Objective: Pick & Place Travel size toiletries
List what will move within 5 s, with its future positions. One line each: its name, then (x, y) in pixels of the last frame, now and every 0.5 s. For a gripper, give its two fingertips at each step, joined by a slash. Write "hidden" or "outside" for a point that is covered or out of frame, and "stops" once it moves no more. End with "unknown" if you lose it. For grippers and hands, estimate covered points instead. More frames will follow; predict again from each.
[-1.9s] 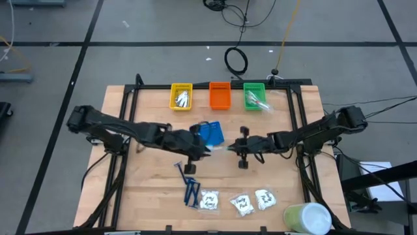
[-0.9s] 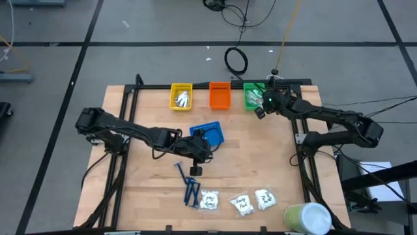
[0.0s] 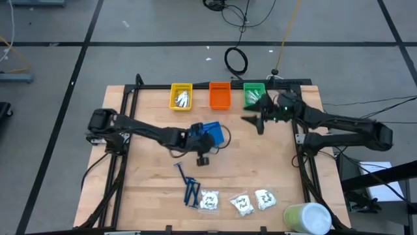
clear bag of white items: (265, 198) (265, 198) (265, 198) (265, 198) (265, 198) (265, 199) (262, 195) (258, 188) (238, 164) (217, 143) (217, 136)
robot's left gripper: (210, 141)/(211, 144) (217, 133)/(217, 136) (224, 142)/(225, 144) (226, 145)/(226, 148) (215, 137)/(215, 140) (213, 132)/(214, 135) (213, 137)/(214, 140) (213, 139)/(213, 142) (212, 137)/(213, 140) (204, 132)/(205, 135) (202, 133)/(203, 135)
robot's right gripper: (241, 117)/(243, 109) (238, 140)/(238, 131) (238, 141)/(238, 132) (238, 142)/(237, 133) (254, 188)/(251, 178) (262, 200)/(261, 188) (264, 196)/(263, 189) (259, 188)/(259, 188) (237, 160)/(237, 159) (216, 144)/(216, 143) (216, 136)/(216, 136)

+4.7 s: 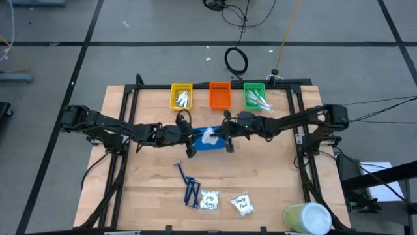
blue plastic basket: (209, 138) (216, 138) (224, 141) (227, 142) stops
clear bag of white items: (210, 136) (222, 135) (226, 141) stops
robot's right gripper: (210, 134)/(210, 134) (222, 134)/(222, 134) (231, 139)/(231, 138) (227, 143)/(227, 141) (226, 146)/(226, 137) (226, 148)/(226, 136) (240, 189)/(234, 176) (245, 205)/(242, 192) (247, 204)/(245, 198) (243, 198)/(243, 198) (244, 202)/(241, 193)

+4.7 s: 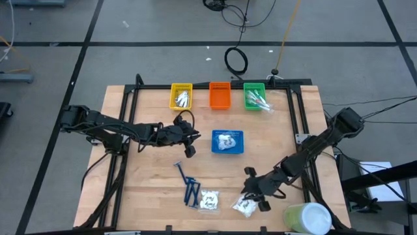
clear bag of white items: (245, 206) (245, 206) (245, 206) (240, 196) (228, 172) (227, 151) (226, 143) stops
clear bag of white items: (208, 200) (208, 200) (208, 200) (208, 200) (208, 200) (208, 200) (208, 200) (208, 200) (208, 200) (208, 200) (212, 191)
robot's left gripper: (200, 132)/(201, 135) (200, 132)/(201, 135) (200, 132)/(201, 135) (199, 132)/(200, 135) (199, 132)/(200, 135) (199, 132)/(200, 135) (199, 132)/(200, 135) (199, 132)/(200, 135) (201, 138)/(201, 141) (209, 175)/(208, 183) (208, 189)/(206, 199)
robot's right gripper: (243, 200)/(241, 195) (245, 204)/(242, 194) (246, 205)/(244, 200) (245, 203)/(244, 202) (228, 163)/(228, 163) (227, 141)/(227, 141) (228, 142)/(228, 142) (227, 145)/(228, 139) (225, 145)/(227, 134) (228, 147)/(228, 135) (229, 147)/(229, 135)

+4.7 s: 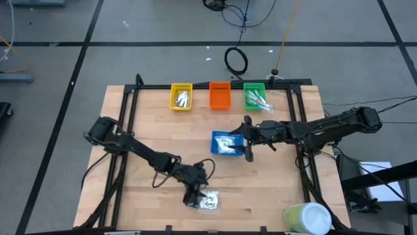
clear bag of white items: (208, 200) (214, 185) (219, 170) (222, 147) (222, 146) (223, 146) (226, 146) (229, 145) stops
robot's left gripper: (209, 185)/(206, 196) (209, 187)/(207, 195) (211, 185)/(210, 185) (216, 145)/(216, 145) (217, 143)/(217, 143) (218, 140)/(218, 142) (212, 135)/(213, 142) stops
robot's right gripper: (228, 146)/(229, 134) (230, 148)/(230, 137) (229, 151)/(229, 139) (229, 151)/(229, 140) (224, 145)/(225, 137) (226, 144)/(226, 144) (236, 140)/(236, 140) (238, 142)/(239, 141) (232, 147)/(234, 137) (231, 149)/(232, 140) (232, 150)/(234, 142)

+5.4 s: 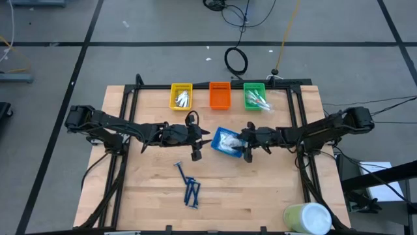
blue disposable razor: (181, 172) (181, 172) (181, 172) (181, 172) (181, 172) (184, 170) (189, 165) (200, 151) (208, 135) stops
robot's left gripper: (211, 133)/(212, 139) (210, 133)/(212, 140) (188, 158)/(188, 164) (185, 168)/(183, 174) (184, 168)/(181, 174) (183, 166)/(181, 172) (183, 165)/(183, 166) (199, 154)/(199, 154) (210, 134)/(210, 135) stops
robot's right gripper: (231, 148)/(233, 139) (228, 145)/(228, 132) (230, 156)/(228, 143) (231, 161)/(228, 148) (231, 161)/(228, 148) (231, 161)/(228, 148) (231, 161)/(228, 148) (229, 154)/(228, 140) (221, 140)/(223, 128) (210, 143)/(211, 130) (210, 137)/(210, 135)

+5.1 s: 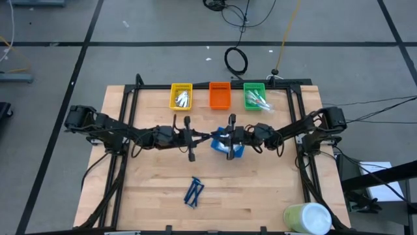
blue disposable razor: (210, 136) (217, 119) (223, 102) (224, 94) (222, 96) stops
blue disposable razor: (192, 192) (192, 192) (192, 192) (192, 192) (192, 192) (192, 192) (192, 196) (192, 197) (192, 197) (192, 199) (197, 208)
blue disposable razor: (196, 194) (196, 194) (196, 194) (196, 194) (196, 194) (196, 194) (197, 198) (197, 199) (197, 199) (197, 200) (197, 206)
blue disposable razor: (196, 197) (196, 197) (196, 197) (196, 197) (196, 197) (196, 197) (198, 199) (198, 200) (198, 200) (200, 201) (208, 206)
robot's left gripper: (210, 135)/(210, 136) (214, 128)/(216, 140) (204, 118)/(210, 131) (194, 116)/(201, 125) (195, 119)/(202, 128) (197, 134)/(202, 144) (191, 169)/(193, 179) (189, 182)/(191, 192) (186, 179)/(191, 188) (181, 176)/(186, 185) (196, 185)/(195, 186)
robot's right gripper: (210, 136)/(210, 135) (210, 129)/(210, 128) (220, 101)/(221, 100) (222, 86)/(223, 86) (218, 90)/(222, 86) (213, 109)/(214, 100) (217, 144)/(213, 134) (219, 153)/(214, 143) stops

